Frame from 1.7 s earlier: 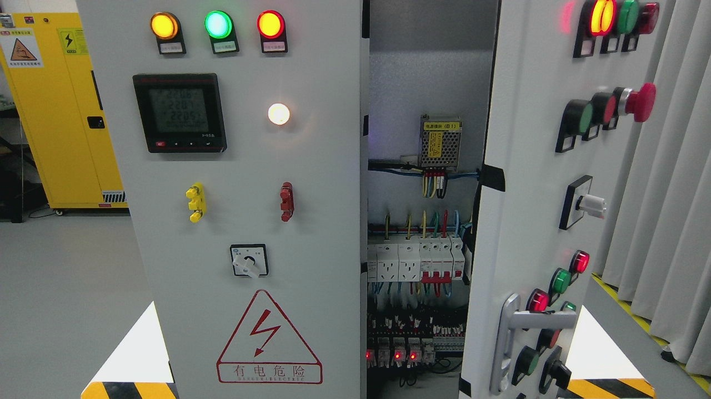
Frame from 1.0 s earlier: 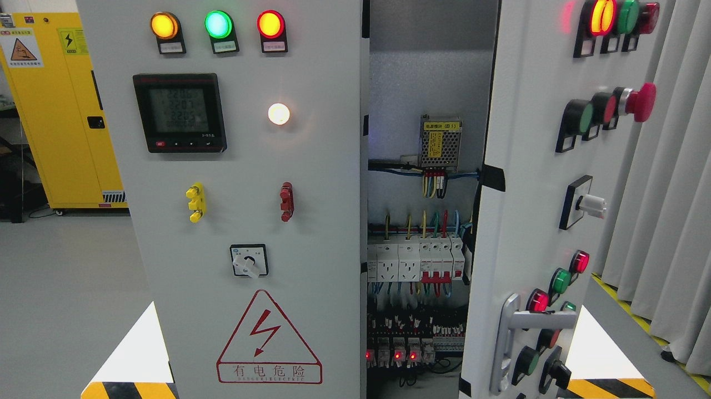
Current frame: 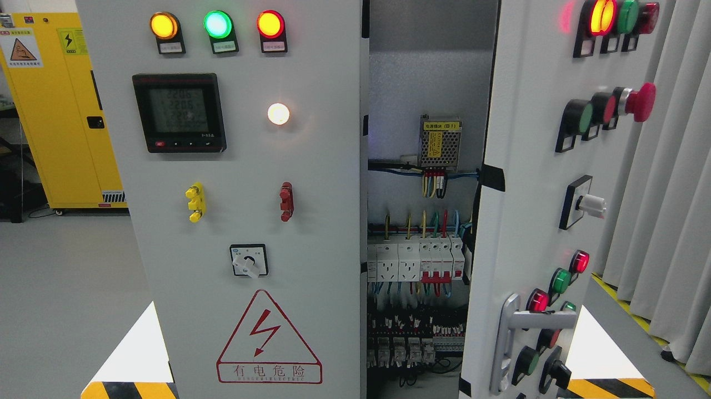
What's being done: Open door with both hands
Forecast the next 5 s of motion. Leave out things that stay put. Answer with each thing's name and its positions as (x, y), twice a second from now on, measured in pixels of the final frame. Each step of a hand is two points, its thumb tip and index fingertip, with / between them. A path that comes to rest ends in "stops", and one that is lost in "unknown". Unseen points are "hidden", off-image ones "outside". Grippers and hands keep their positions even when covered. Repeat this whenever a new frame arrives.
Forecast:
grey cabinet door with push buttons and handle: (560, 188) (560, 188) (560, 188) (560, 188) (560, 188) (560, 188) (560, 188) (562, 189) (576, 190) (606, 191) (635, 199)
left hand: outside outside outside (231, 382)/(304, 364) (250, 298)/(338, 278) (289, 235)/(386, 217) (343, 198)/(441, 186) (411, 198)/(494, 192) (463, 207)/(530, 203) (504, 214)/(574, 209) (552, 223)/(626, 216)

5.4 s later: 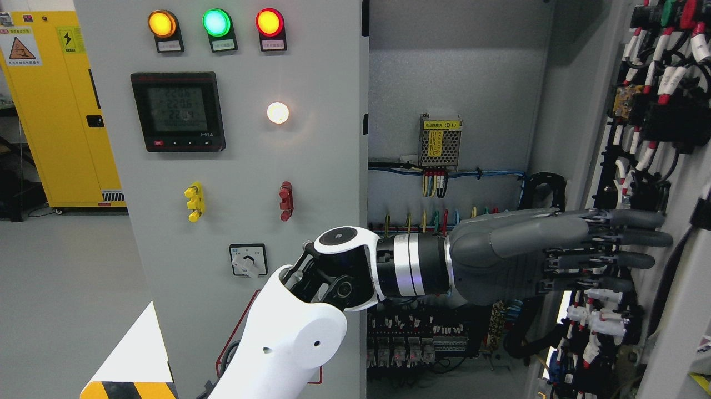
grey cabinet door with push buttons and handle: (648, 211) (652, 217) (656, 222) stops
left hand: (589, 228)/(664, 219) (650, 251)/(695, 234) (707, 281)/(710, 254) (710, 277)/(710, 250) (663, 239)/(698, 221) (537, 268)/(591, 253) (441, 317)/(490, 300) outside outside outside outside

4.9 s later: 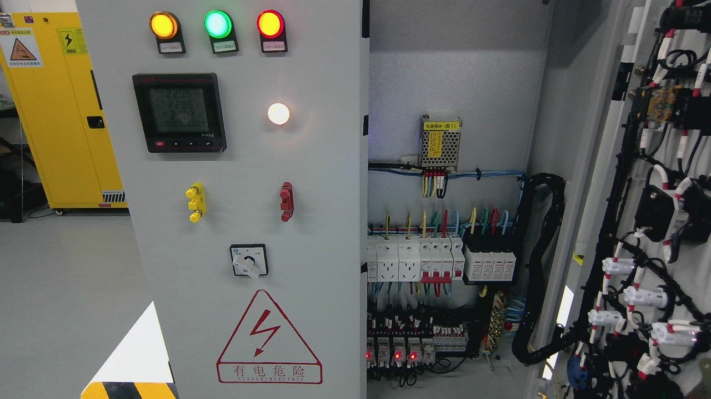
right hand: outside outside outside outside outside outside outside outside (378, 355)/(401, 300) (371, 307)/(396, 260) (366, 275)/(393, 236)

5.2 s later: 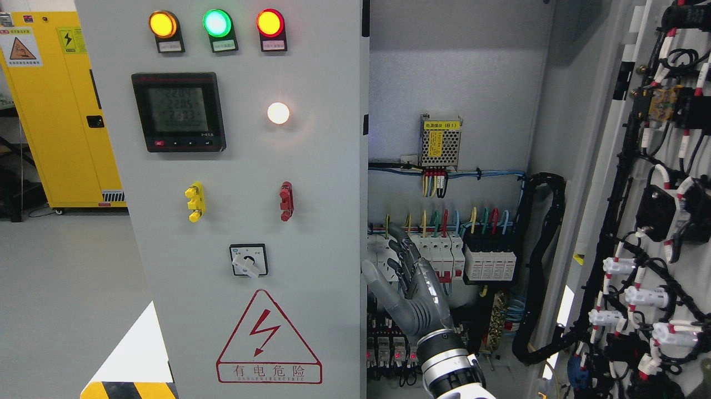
right hand: (364, 262)/(391, 226) (360, 255)/(381, 218) (357, 250)/(372, 214) (361, 243)/(372, 210) (363, 239)/(370, 207) (363, 239)/(365, 207) (363, 237)/(364, 208) (362, 235)/(363, 208) stops

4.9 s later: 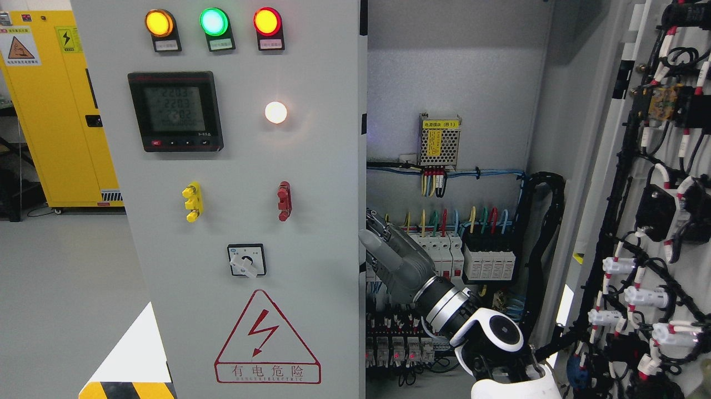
grey cabinet door with meter and warning sign: (239, 190) (241, 190) (240, 190) (211, 188) (149, 188) (73, 206) (67, 217) stops
right hand: (360, 232)/(360, 207) (362, 226)/(360, 204) (365, 222)/(361, 202) (363, 235)/(346, 208) (356, 255)/(326, 219) (320, 304)/(286, 262) (271, 359)/(235, 331) (231, 398)/(196, 393) outside outside outside

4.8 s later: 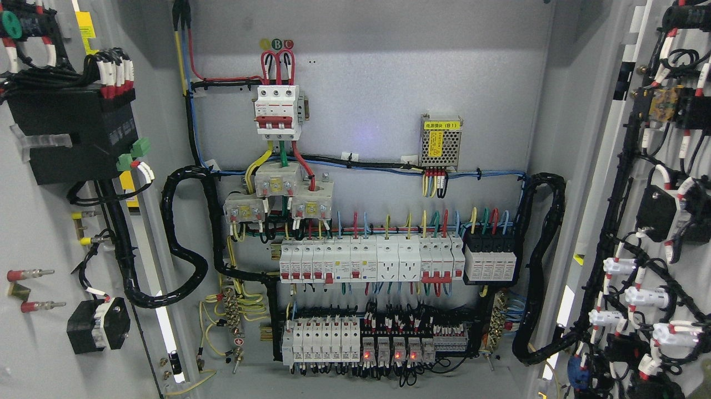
right hand: outside outside outside outside (256, 398)/(227, 378) (333, 398)/(318, 382) (407, 398)/(405, 385) (476, 398)/(484, 375) (518, 398)/(530, 372) (547, 398)/(558, 369) (563, 398)/(575, 365)

